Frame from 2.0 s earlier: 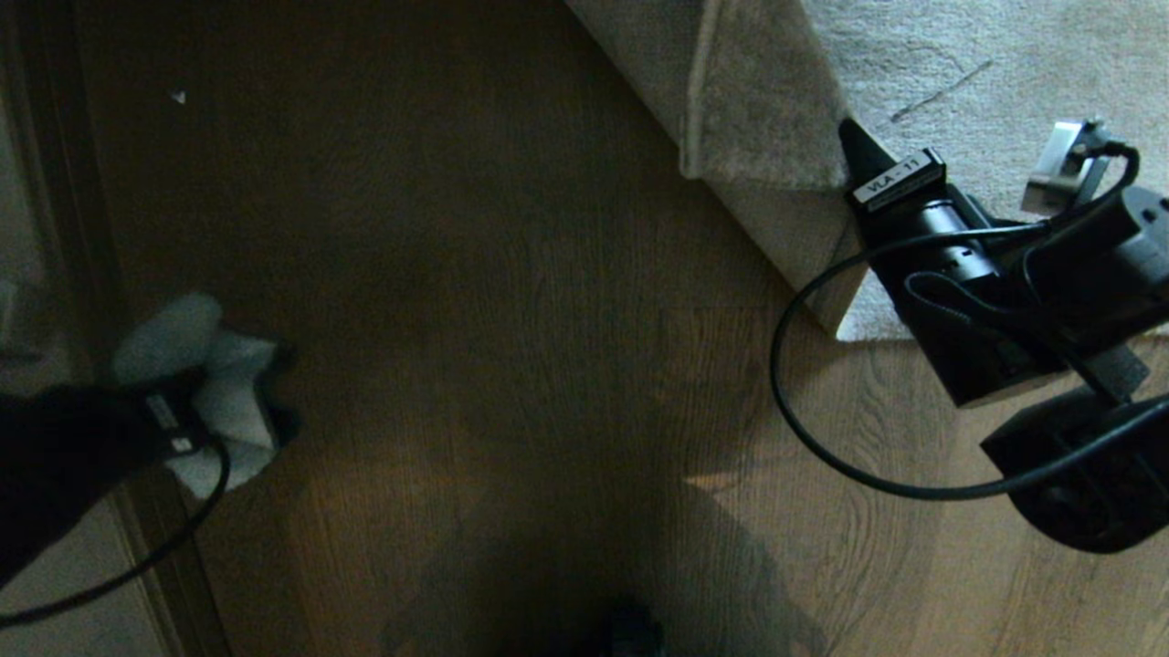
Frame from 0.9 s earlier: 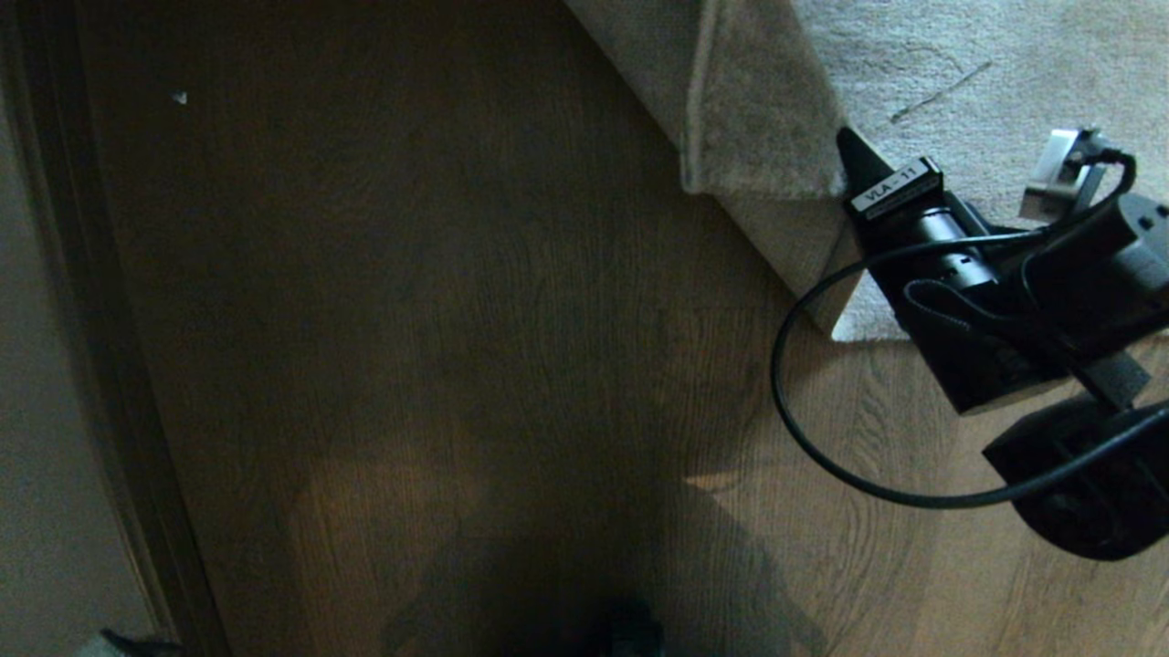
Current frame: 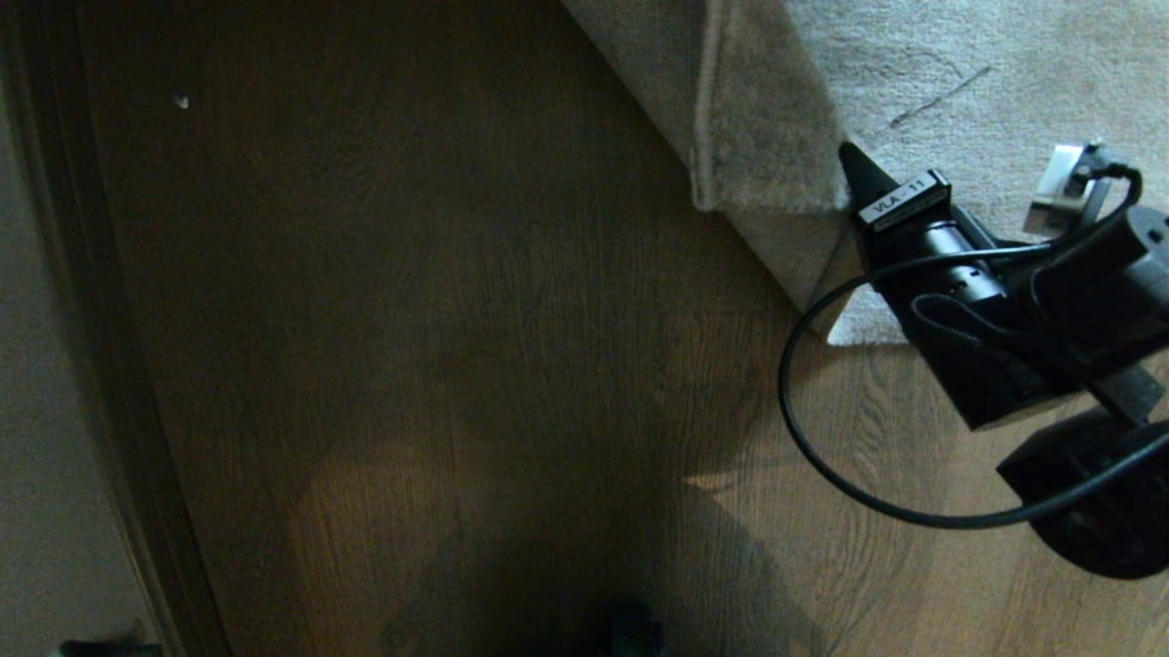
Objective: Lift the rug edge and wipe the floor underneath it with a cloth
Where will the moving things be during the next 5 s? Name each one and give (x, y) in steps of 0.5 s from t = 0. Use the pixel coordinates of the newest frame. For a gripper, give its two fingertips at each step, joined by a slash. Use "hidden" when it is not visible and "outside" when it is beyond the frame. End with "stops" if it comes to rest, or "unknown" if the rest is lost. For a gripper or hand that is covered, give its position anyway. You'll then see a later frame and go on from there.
light grey rug: (906, 142) (911, 142) (911, 142) (881, 148) (815, 163) (806, 172) stops
robot's right gripper: (878, 174)/(882, 186) (911, 145)/(910, 161) (901, 122)/(897, 140) (894, 126)/(887, 161) (868, 128)/(855, 202) (779, 188)/(777, 270) (702, 263)/(726, 310) (694, 303)/(695, 304) (682, 295)/(683, 296) (659, 302)/(660, 304) (650, 316)/(651, 317)

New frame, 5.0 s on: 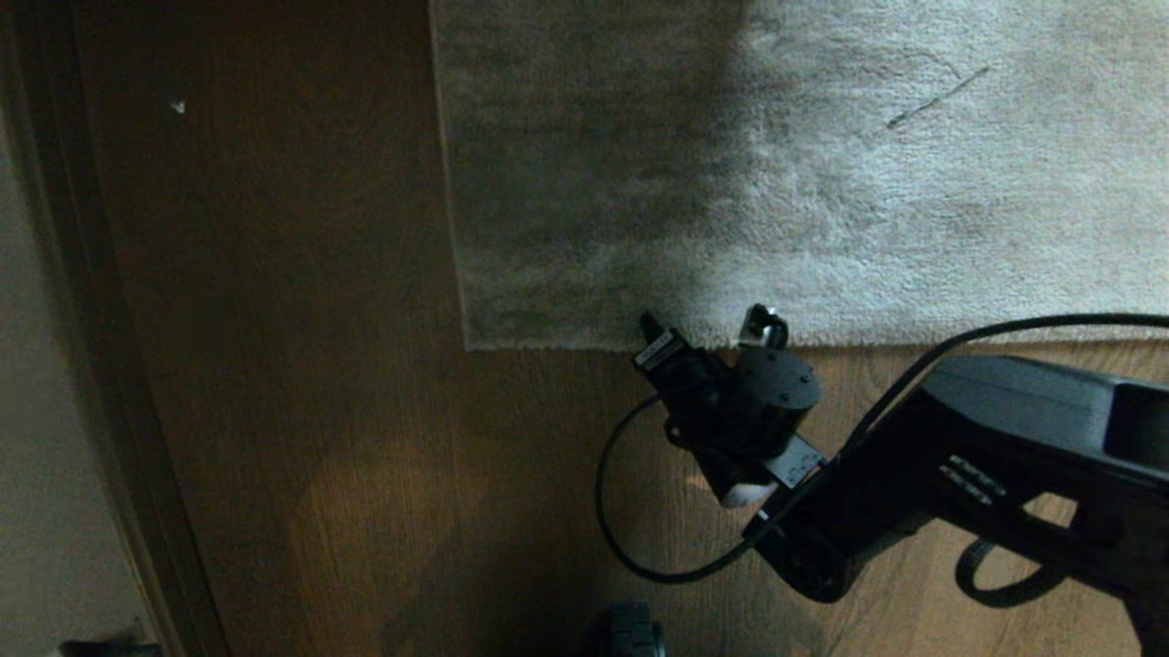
robot's right gripper: (650, 316)/(651, 317) (653, 315)/(654, 316) (656, 315)/(657, 316) (675, 310)/(676, 311) (735, 326)/(736, 327) (873, 387)/(875, 388) (1081, 366)/(1083, 367) outside outside outside outside

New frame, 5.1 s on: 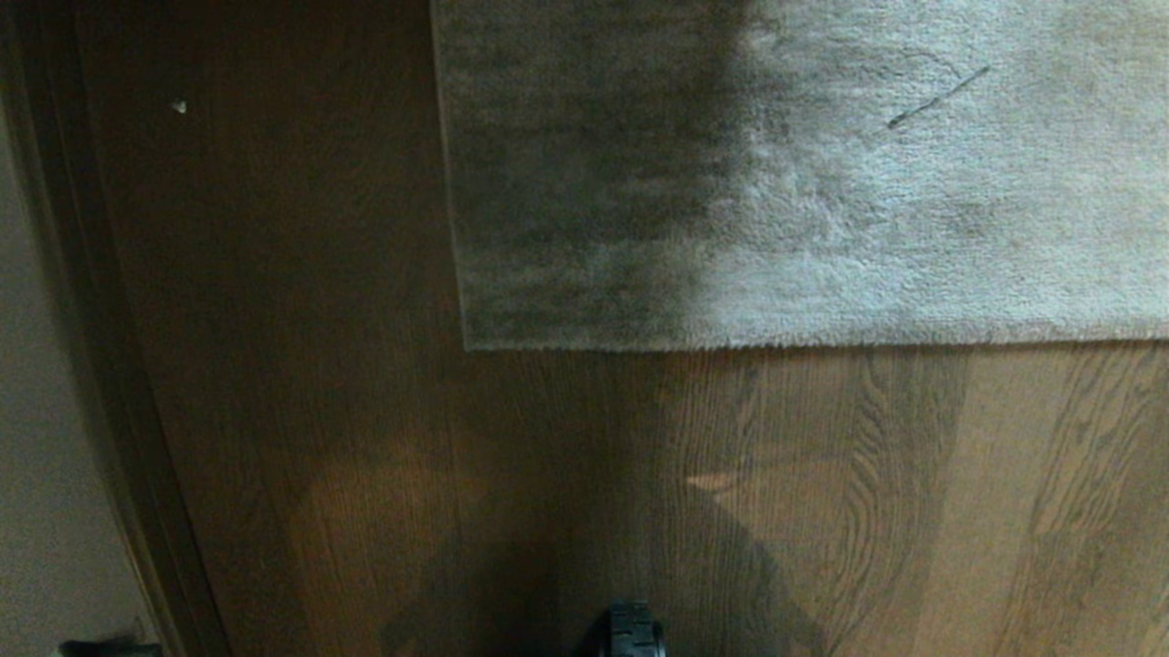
grey cleaning cloth: (110, 646) (110, 646) (110, 646) (110, 646) (110, 646) (110, 646) (110, 646) (111, 644) (118, 635) (153, 574) (206, 478)
robot's left gripper: outside outside outside outside outside outside outside outside outside (145, 579)/(154, 581) (230, 445)/(238, 446)

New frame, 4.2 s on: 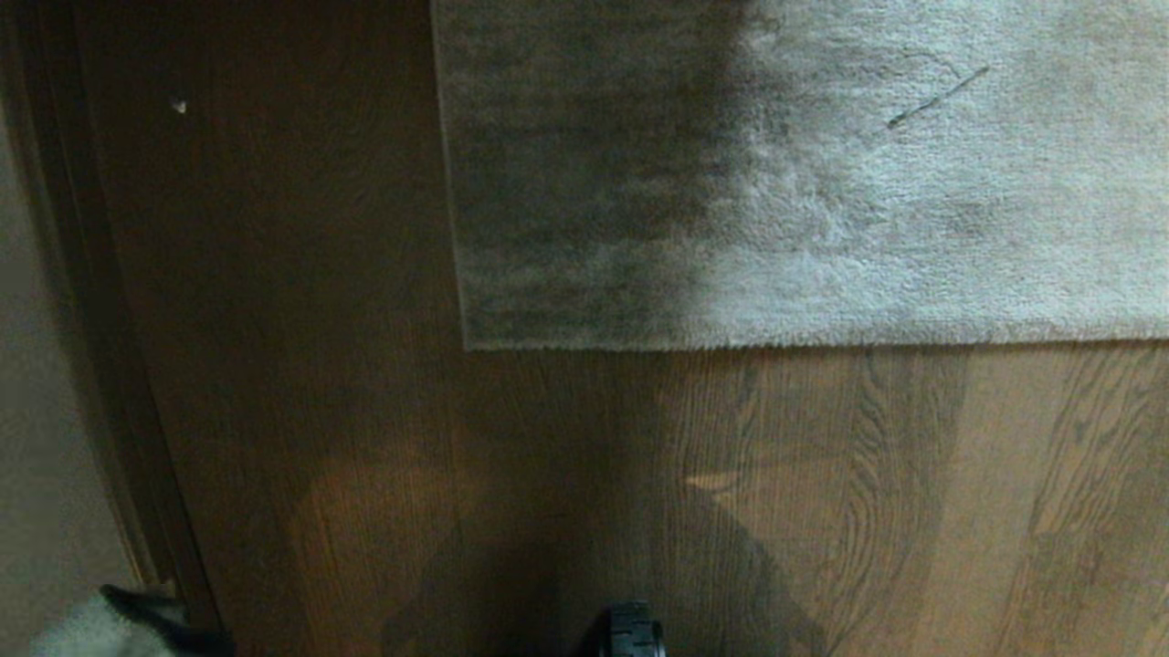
grey cleaning cloth: (121, 631) (174, 536) (228, 440) (276, 360) (292, 347) (287, 338) (278, 337) (284, 339) (311, 331) (323, 327) (323, 327)
robot's left gripper: outside (180, 521)/(189, 522) (251, 398)/(258, 398) (267, 343)/(284, 344) (247, 353)/(312, 354) (230, 349)/(314, 348) (204, 340)/(299, 338) (177, 368)/(283, 364) (159, 400)/(271, 396) (203, 399)/(247, 398) (229, 416)/(232, 416)

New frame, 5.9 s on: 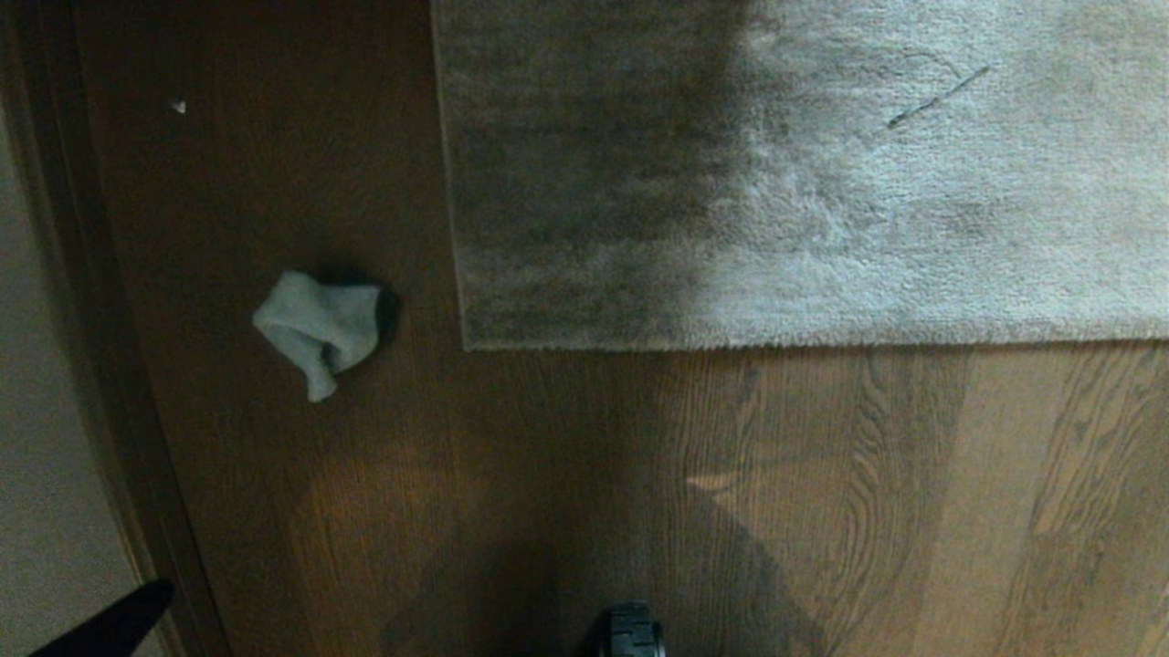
light grey rug: (806, 172) (806, 172) (806, 172) (806, 172) (806, 172) (806, 172) (806, 172) (806, 172) (808, 174) (816, 182) (825, 193)
grey cleaning cloth: (323, 327) (323, 327) (323, 327) (323, 327) (323, 327) (323, 327) (323, 327) (324, 327) (331, 331) (356, 347) (379, 366)
robot's left gripper: (179, 580)/(182, 580) outside outside stops

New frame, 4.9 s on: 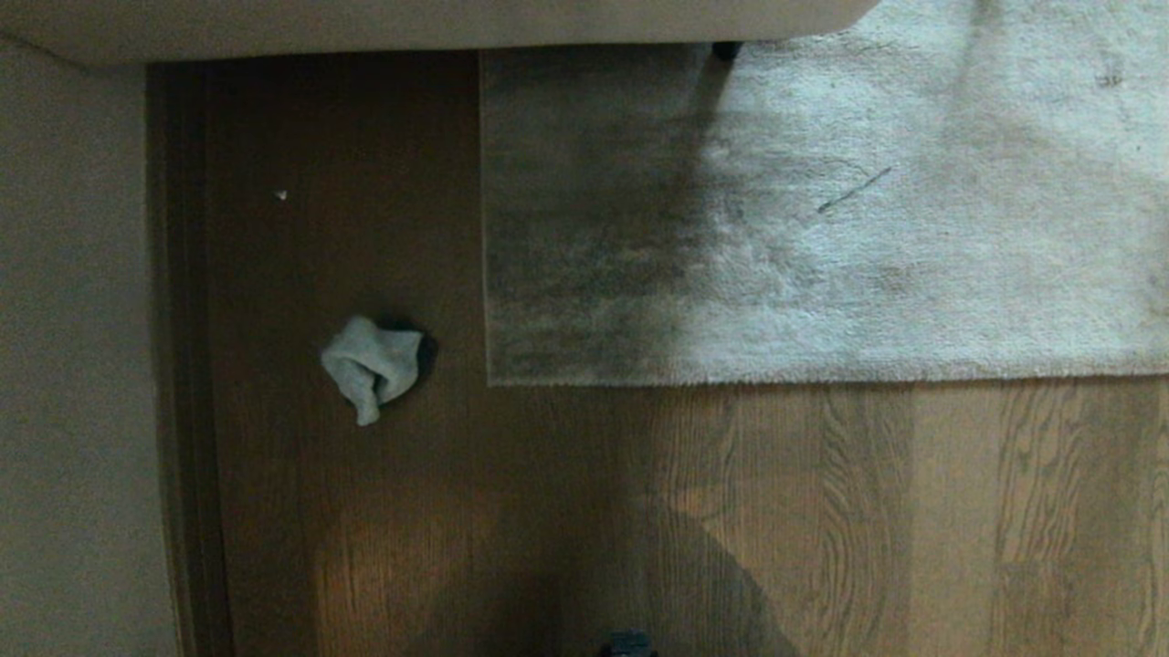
light grey rug: (824, 192) (835, 206) (843, 222) (846, 239) (848, 256) (849, 277) (848, 303) (843, 335) (837, 370) (831, 396) (828, 405)
grey cleaning cloth: (376, 363) (395, 385) (409, 404) (420, 427) (429, 448) (436, 471) (442, 495) (446, 519) (448, 546) (450, 566) (451, 573)

